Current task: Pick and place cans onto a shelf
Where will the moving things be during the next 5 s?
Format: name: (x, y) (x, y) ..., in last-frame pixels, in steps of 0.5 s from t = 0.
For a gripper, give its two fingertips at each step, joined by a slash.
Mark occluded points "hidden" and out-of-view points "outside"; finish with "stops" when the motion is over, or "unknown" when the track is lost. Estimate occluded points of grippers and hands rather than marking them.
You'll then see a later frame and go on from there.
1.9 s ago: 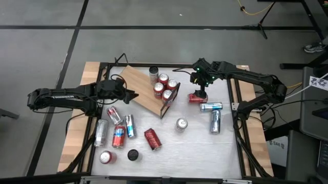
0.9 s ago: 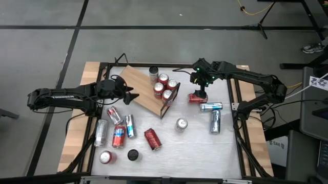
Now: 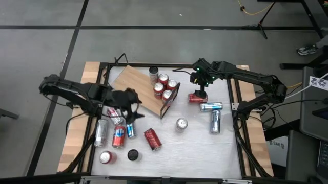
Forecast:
robot's left gripper: (142, 104)/(144, 116) (140, 126)/(140, 141) (136, 138)/(136, 153) (134, 146)/(134, 161) (134, 147)/(135, 163) (134, 147)/(135, 163) (135, 148)/(135, 164) (136, 150)/(136, 166) (137, 152)/(137, 168) (136, 150)/(137, 165) (135, 148)/(136, 161)

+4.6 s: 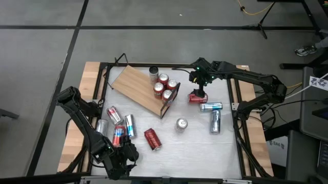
slim white can with black lid: (135, 155) (135, 155) (138, 151) (140, 143) (141, 125) (141, 103) (139, 85) (140, 78) (142, 77) (142, 76) (142, 74)
robot's left gripper: (136, 149)/(136, 164) (135, 148)/(136, 160) (138, 145)/(139, 154) (141, 139)/(141, 149) (139, 119)/(140, 128) (140, 95)/(140, 104) (138, 79)/(138, 87) (137, 68)/(137, 76) (143, 68)/(142, 75) (142, 64)/(142, 71) (141, 66)/(141, 72)

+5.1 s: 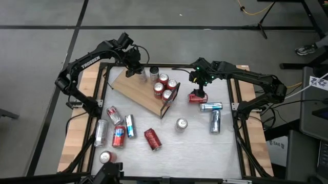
robot's left gripper: (141, 66)/(141, 72) (140, 65)/(141, 72) (142, 65)/(142, 73) (142, 63)/(142, 72) (143, 60)/(143, 70) (134, 56)/(137, 66) (126, 69)/(132, 76) (130, 62)/(137, 69) (132, 62)/(138, 69) (135, 64)/(142, 70) (134, 61)/(141, 68)

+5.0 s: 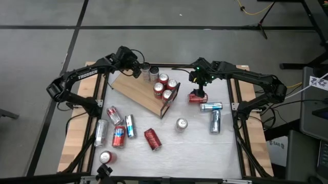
slim silver can with black lid: (101, 133) (101, 133) (101, 133) (101, 133) (101, 133) (101, 133) (102, 133) (103, 134) (105, 134) (107, 132) (117, 118)
silver Diet Coke can: (114, 116) (114, 116) (114, 116) (114, 116) hidden (114, 116) (114, 116) (116, 115) (117, 115) (121, 112) (126, 109)
blue and silver Red Bull can: (130, 126) (130, 126) (130, 126) (130, 126) (130, 126) (130, 126) (130, 126) (130, 126) (133, 125) (137, 125) (140, 124)
robot's left gripper: (134, 61)/(141, 68) (124, 72)/(132, 77) (127, 96)/(134, 99) (112, 120)/(122, 120) (103, 126)/(115, 128) (99, 128)/(110, 131) (98, 128)/(109, 131) (101, 125)/(111, 128) (103, 127)/(112, 130) (109, 125)/(116, 127) (117, 113)/(123, 116)

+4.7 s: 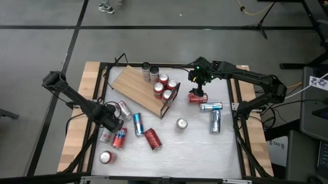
slim silver can with black lid: (108, 131) (123, 110) (131, 103) (142, 107) (160, 119) (167, 127) (170, 128) stops
silver Diet Coke can: (125, 110) (128, 108) (128, 108) hidden hidden (117, 114) (115, 116) stops
orange-red Fanta can: (119, 138) (122, 138) (123, 139) (118, 137) (113, 136) (113, 136) (113, 136) (114, 136) (117, 137) stops
blue and silver Red Bull can: (138, 124) (140, 124) (140, 124) (139, 124) (137, 125) (133, 125) (129, 126) stops
robot's left gripper: (109, 122)/(116, 124) (123, 103)/(129, 105) (132, 95)/(137, 101) (145, 100)/(148, 107) (165, 113)/(165, 122) (172, 122)/(172, 131) stops
robot's right gripper: (189, 92)/(190, 80) (189, 92)/(190, 80) (189, 92)/(190, 80) (186, 90)/(185, 78) (185, 99)/(180, 87) (182, 116)/(176, 103) (183, 132)/(174, 119) (177, 135)/(170, 121) (175, 136)/(168, 122) stops

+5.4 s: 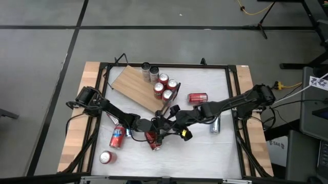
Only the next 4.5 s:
robot's left gripper: (173, 122)/(173, 133) (173, 123)/(173, 135) (173, 122)/(173, 134) (172, 118)/(173, 131) (167, 122)/(167, 135) (156, 138)/(157, 145) (161, 132)/(162, 137) (161, 127)/(162, 132) (159, 122)/(161, 127) (158, 134)/(159, 139)
robot's right gripper: (173, 133)/(167, 120) (173, 133)/(167, 120) (173, 133)/(167, 119) (176, 127)/(171, 113) (177, 125)/(173, 110) (173, 122)/(172, 107) (170, 122)/(169, 108) (171, 127)/(169, 113) (171, 132)/(167, 118) (173, 126)/(171, 111)

